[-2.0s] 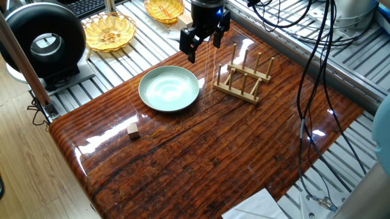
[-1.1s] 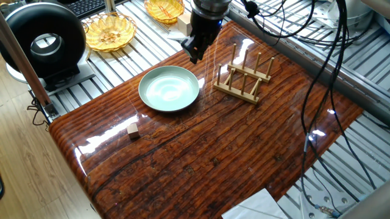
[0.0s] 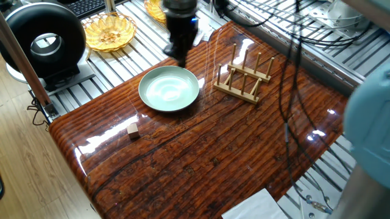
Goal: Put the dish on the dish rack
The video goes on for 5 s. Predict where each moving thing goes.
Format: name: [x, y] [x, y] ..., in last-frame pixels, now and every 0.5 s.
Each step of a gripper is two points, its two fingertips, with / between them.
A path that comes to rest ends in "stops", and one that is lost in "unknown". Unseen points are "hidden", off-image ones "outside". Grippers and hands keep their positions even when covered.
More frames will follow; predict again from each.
gripper: [181, 68]/[181, 68] [157, 79]/[158, 79] [152, 90]/[152, 90] [152, 100]/[153, 99] [157, 97]/[157, 97] [156, 96]/[156, 96] [151, 102]/[151, 102] [152, 105]/[153, 105] [156, 103]/[156, 102] [156, 100]/[156, 100] [161, 101]/[161, 100]

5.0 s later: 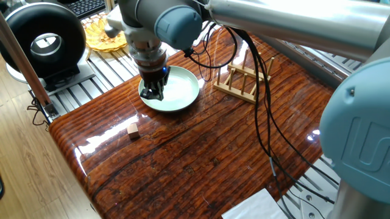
gripper: [160, 100]/[161, 100] [167, 99]/[167, 99] [171, 99]/[171, 98] [170, 100]/[171, 100] [165, 104]/[169, 99] [161, 104]/[166, 96] [159, 104]/[165, 96] [154, 108]/[161, 99] [150, 111]/[157, 103] [151, 111]/[156, 105] [153, 108]/[155, 106]

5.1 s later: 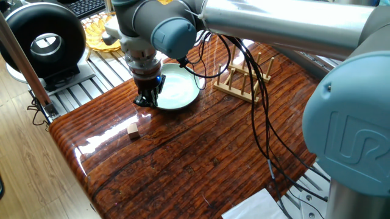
pale green dish: [170, 86] [172, 85] [177, 81] [180, 75] [181, 70] [179, 69] [176, 69] [174, 69] [173, 71] [171, 74] [168, 75]
gripper: [154, 107]/[155, 107] [156, 107]/[156, 107] [162, 103]/[163, 103] [168, 97]/[168, 96] [169, 93]/[169, 92] [167, 92]/[167, 92] [165, 92]/[165, 91] [165, 91]/[165, 91] [163, 93]/[163, 93] [160, 96]/[160, 95] [157, 97]/[158, 95]

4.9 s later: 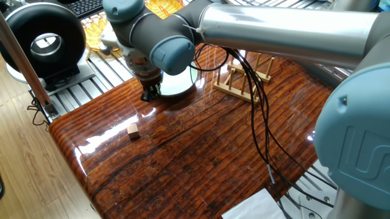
gripper: [158, 97]/[159, 95] [156, 97]/[157, 95] [156, 97]/[157, 95] [156, 97]/[157, 95] [155, 99]/[157, 92] [156, 100]/[159, 90] [165, 95]/[164, 84] [175, 80]/[169, 72] [181, 82]/[172, 75] [191, 85]/[181, 79] [194, 87]/[184, 81]

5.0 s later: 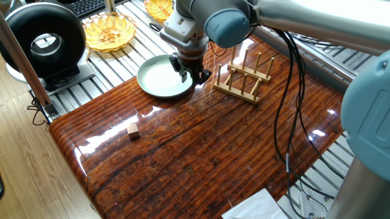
pale green dish: [166, 76] [166, 76] [166, 76] [167, 76] [168, 71] [169, 58] [178, 54] [194, 52] [199, 41] stops
gripper: [194, 87]/[185, 81] [196, 89]/[186, 83] [196, 90]/[186, 85] [190, 88]/[190, 88] [191, 82]/[191, 82] [192, 68]/[191, 68] [199, 65]/[198, 65] [211, 64]/[211, 64] [218, 52]/[217, 52] [222, 47]/[221, 47] [219, 52]/[219, 52]

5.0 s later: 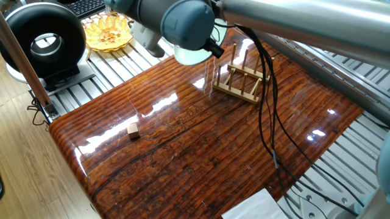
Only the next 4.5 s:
pale green dish: [200, 41] [189, 46] [181, 47] [178, 50] [180, 50] [183, 53] [189, 60] [197, 67] [204, 75] [212, 82]
gripper: [219, 52]/[219, 52] [208, 59]/[208, 59] [200, 62]/[200, 61] [195, 65]/[195, 65] [198, 66]/[198, 65] [203, 62]/[202, 62] [208, 68]/[208, 68] [216, 71]/[216, 71] [222, 78]/[221, 78] [230, 81]/[230, 81]

